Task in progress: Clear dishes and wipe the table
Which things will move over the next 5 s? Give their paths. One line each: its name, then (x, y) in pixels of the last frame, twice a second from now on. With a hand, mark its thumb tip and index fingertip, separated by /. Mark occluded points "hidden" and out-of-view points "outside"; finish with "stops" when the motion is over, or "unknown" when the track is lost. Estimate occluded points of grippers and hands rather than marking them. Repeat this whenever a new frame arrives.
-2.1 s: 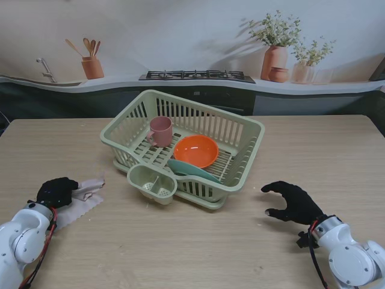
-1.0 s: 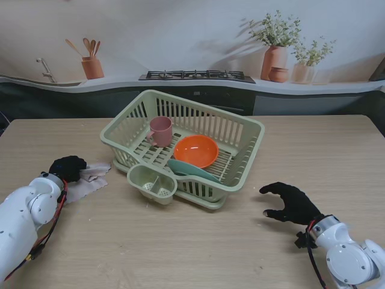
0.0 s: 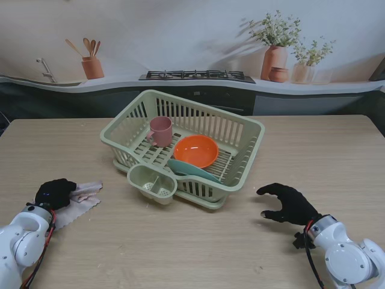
pale pink cloth: (75, 203) (81, 178) (80, 184) (81, 185) (83, 187) (82, 195) (77, 209) (77, 217) (87, 220) (98, 228) (93, 232)
left hand: (72, 195)/(76, 187) (79, 169)/(83, 161) (77, 172)/(81, 164) (79, 175)/(83, 167) (80, 179)/(85, 170) (80, 186)/(84, 178) (76, 201)/(81, 193) (79, 212)/(84, 204) (93, 214)/(98, 207) (105, 220)/(110, 213) (98, 224)/(104, 218)

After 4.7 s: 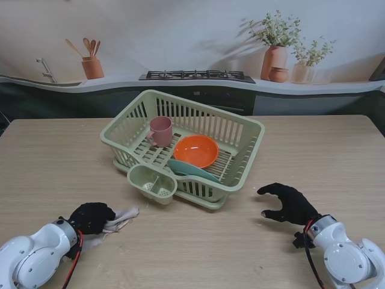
pale pink cloth: (102, 231) (88, 232) (108, 238) (120, 244) (108, 243) (110, 246) (131, 250) (138, 248) (120, 248) (135, 249) (146, 247)
left hand: (109, 222)/(115, 216) (92, 226)/(97, 220) (119, 230)/(125, 226) (132, 236)/(138, 232) (117, 235)/(122, 231) (119, 239)/(125, 235) (144, 242)/(150, 238) (150, 238)/(156, 235) (126, 236)/(132, 232) (143, 238)/(149, 234) (154, 235)/(161, 231)

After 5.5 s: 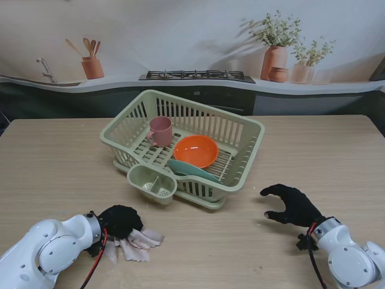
pale pink cloth: (132, 243) (144, 244) (155, 246) (147, 245) (150, 249) (155, 252) (156, 252) (163, 253) (175, 252) (180, 252) (180, 252)
left hand: (135, 232)/(141, 228) (155, 232)/(161, 228) (166, 233)/(173, 229) (155, 233)/(161, 229) (157, 237)/(164, 233) (164, 239)/(171, 236) (163, 240)/(171, 237) (171, 242)/(178, 236) (181, 250)/(192, 234) (184, 255)/(198, 236) (179, 253)/(190, 237)

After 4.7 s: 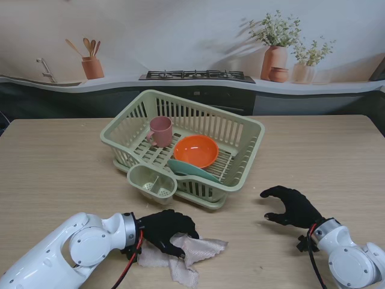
pale pink cloth: (180, 253) (179, 252) (179, 252) (179, 252) (179, 252) (179, 252) (179, 252) (179, 252) (185, 252) (190, 253) (218, 250)
left hand: (183, 256)/(198, 238) (175, 249)/(184, 235) (164, 243)/(168, 231) (149, 238)/(148, 230) (127, 229)/(125, 219) (114, 225)/(113, 214) (110, 221)/(109, 211) stops
right hand: (265, 216)/(260, 195) (265, 217)/(260, 196) (261, 222)/(256, 202) (252, 232)/(245, 214) (236, 242)/(228, 224) (219, 248)/(208, 229) (203, 255)/(186, 237) (193, 262)/(170, 247) (199, 255)/(178, 249) (205, 249)/(186, 251) (228, 245)/(220, 250)

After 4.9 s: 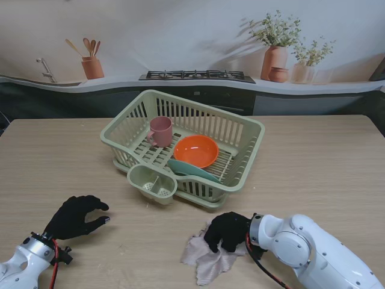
pale pink cloth: (214, 250) (237, 246) (238, 246) (232, 247) (254, 244) (243, 245) (231, 246) (257, 244) (275, 242) (248, 246) (249, 243)
right hand: (223, 246)/(215, 251) (246, 242)/(240, 247) (245, 243)/(240, 247) (239, 245)/(234, 249) (261, 244)/(257, 246) (249, 244)/(245, 246) (238, 245)/(233, 247) (265, 244)/(261, 245) (284, 243)/(279, 244) (256, 245)/(252, 247) (257, 243)/(252, 245)

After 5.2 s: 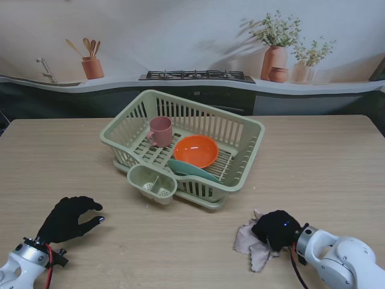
pale pink cloth: (260, 238) (282, 231) (271, 213) (271, 211) (281, 221) (280, 215) (274, 198) (287, 220) (282, 212) (278, 196) (287, 205)
right hand: (268, 240)/(263, 241) (289, 234)/(285, 234) (275, 216)/(271, 214) (277, 214)/(273, 211) (287, 225)/(282, 222) (285, 218)/(280, 215) (279, 199)/(274, 196) (294, 223)/(289, 221) (286, 214)/(282, 211) (281, 197)/(277, 194) (291, 207)/(287, 204)

